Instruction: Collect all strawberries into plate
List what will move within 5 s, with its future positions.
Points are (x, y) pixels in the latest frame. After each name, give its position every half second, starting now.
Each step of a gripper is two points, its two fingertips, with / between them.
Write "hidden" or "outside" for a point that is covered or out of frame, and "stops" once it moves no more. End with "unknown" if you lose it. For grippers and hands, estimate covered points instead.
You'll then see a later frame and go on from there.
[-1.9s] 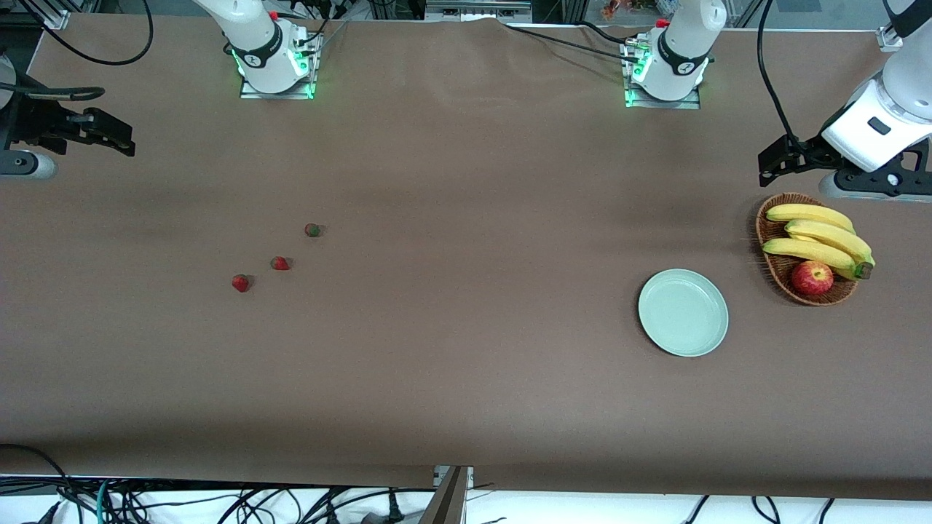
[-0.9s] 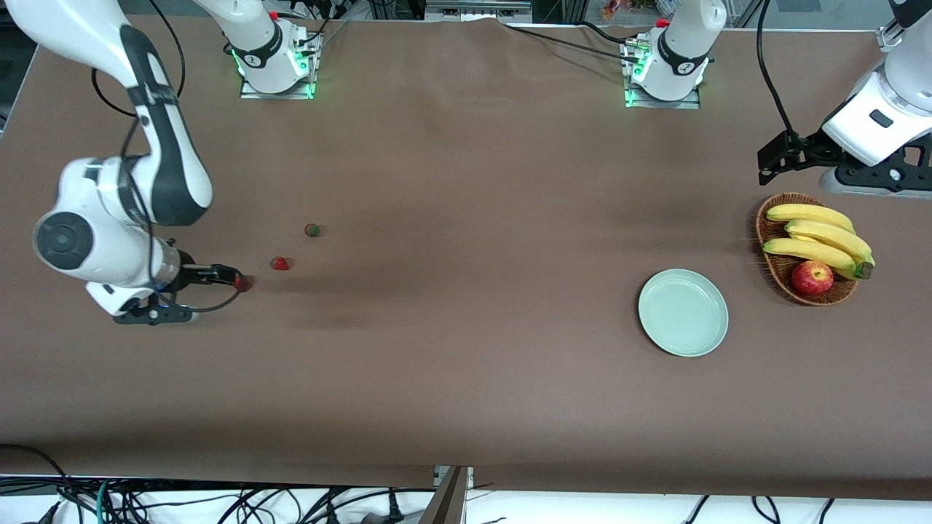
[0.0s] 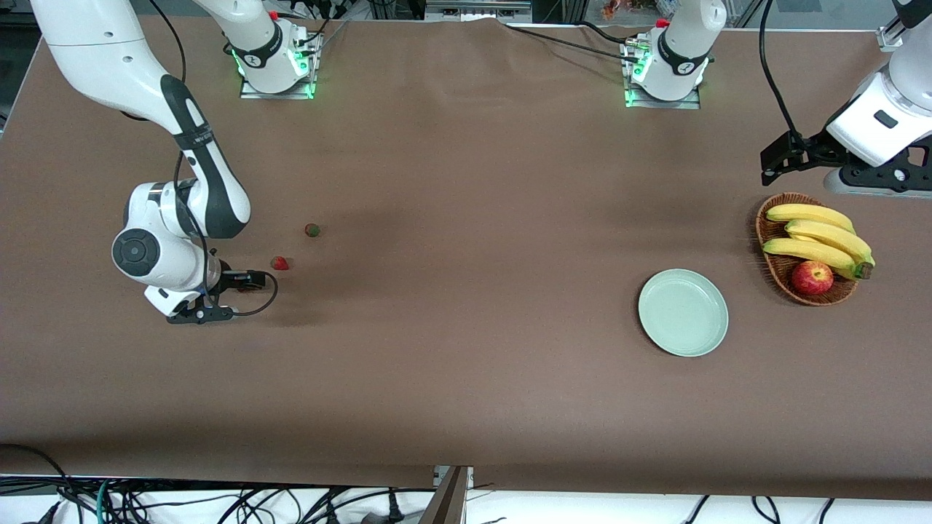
robot's left gripper: (765, 180)/(826, 184) (765, 180)/(826, 184) (765, 180)/(826, 184) (765, 180)/(826, 184) (765, 180)/(826, 184) (766, 181)/(826, 184) (765, 180)/(826, 184) (765, 180)/(825, 184) (762, 181)/(822, 185) (680, 226)/(727, 231) (577, 271)/(617, 272)
robot's right gripper: (219, 288)/(257, 286) (214, 292)/(252, 289) (224, 290)/(247, 287) (228, 286)/(246, 284) (244, 291)/(257, 288) (345, 278)/(359, 276) (472, 262)/(485, 263) (528, 254)/(543, 255) (484, 279)/(523, 284) (370, 291)/(413, 289) (291, 271)/(332, 269)

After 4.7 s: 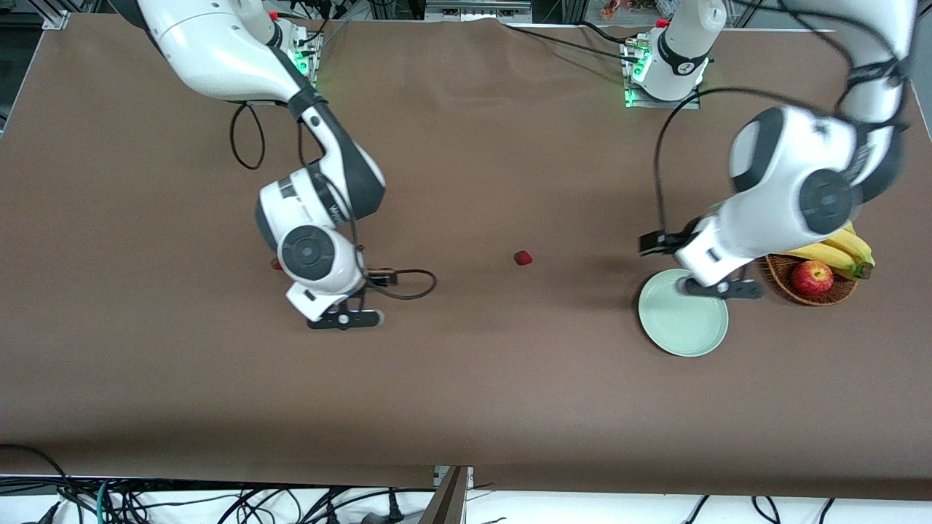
red strawberry: (523, 258) (523, 258) hidden hidden hidden hidden hidden hidden (683, 322) stops
dark greenish strawberry: hidden (312, 230) hidden hidden hidden hidden hidden hidden hidden (546, 268) hidden
robot's left gripper: (645, 250)/(690, 253) (560, 270)/(599, 271) (520, 268)/(556, 267) (502, 260)/(537, 259) (519, 263)/(533, 264) (595, 267)/(610, 269) (676, 294)/(689, 303) (676, 306)/(687, 317) (680, 299)/(712, 327) (647, 275)/(684, 298) (581, 267)/(620, 278)
robot's right gripper: (341, 285)/(384, 284) (289, 263)/(329, 261) (296, 242)/(333, 239) (300, 235)/(328, 233) (306, 237)/(317, 236) (307, 242)/(318, 241) (374, 258)/(386, 258) (491, 269)/(501, 273) (539, 266)/(551, 271) (505, 277)/(537, 292) (393, 284)/(435, 288)

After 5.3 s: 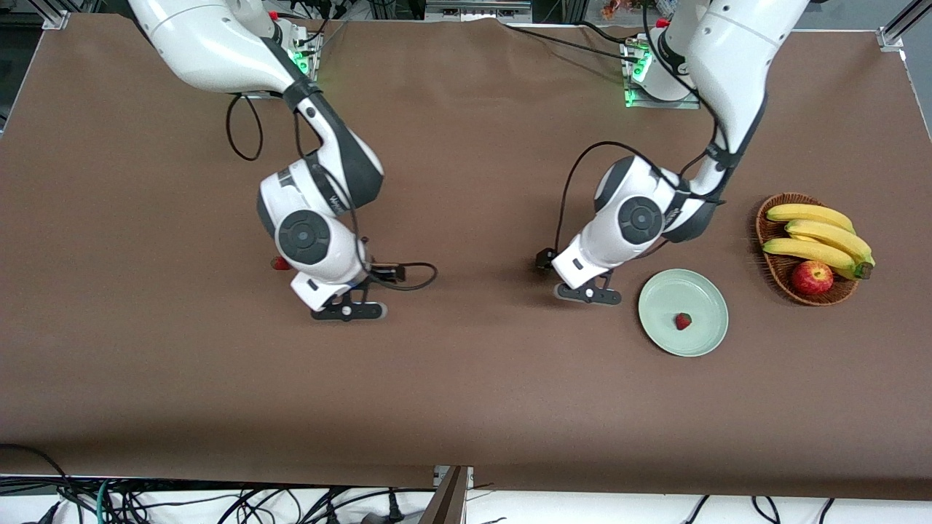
red strawberry: (280, 263) hidden hidden hidden hidden hidden (489, 266) hidden (564, 277) hidden hidden
robot's left gripper: (544, 268)/(582, 274) (526, 262)/(558, 266) (542, 270)/(555, 272) (607, 274)/(621, 277) (679, 282)/(692, 289) (670, 281)/(689, 293) (664, 274)/(700, 297) (632, 267)/(669, 286) (602, 267)/(639, 281) (551, 269)/(587, 279) (551, 276)/(564, 279)
robot's right gripper: (352, 281)/(394, 281) (276, 275)/(316, 267) (267, 270)/(304, 263) (269, 267)/(295, 262) (272, 268)/(286, 265) (349, 267)/(363, 265) (484, 265)/(497, 268) (536, 263)/(554, 268) (501, 279)/(537, 289) (383, 292)/(427, 293) (234, 286)/(283, 275)

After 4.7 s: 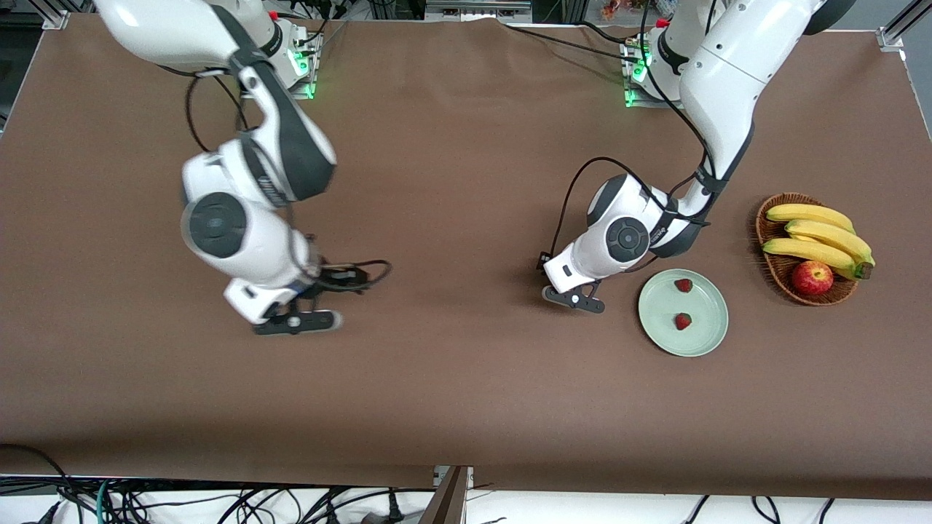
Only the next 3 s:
robot's left gripper: (543, 270)/(568, 278) (567, 280)/(580, 283) (655, 285)/(668, 292) (666, 295)/(678, 305) (666, 292)/(697, 316) (706, 254)/(757, 276) (763, 219)/(826, 230)
robot's right gripper: (313, 294)/(360, 290) (179, 261)/(231, 251) (107, 203)/(164, 199) (62, 178)/(122, 178) (64, 164)/(124, 163) (69, 160)/(128, 159) (80, 161)/(139, 159)

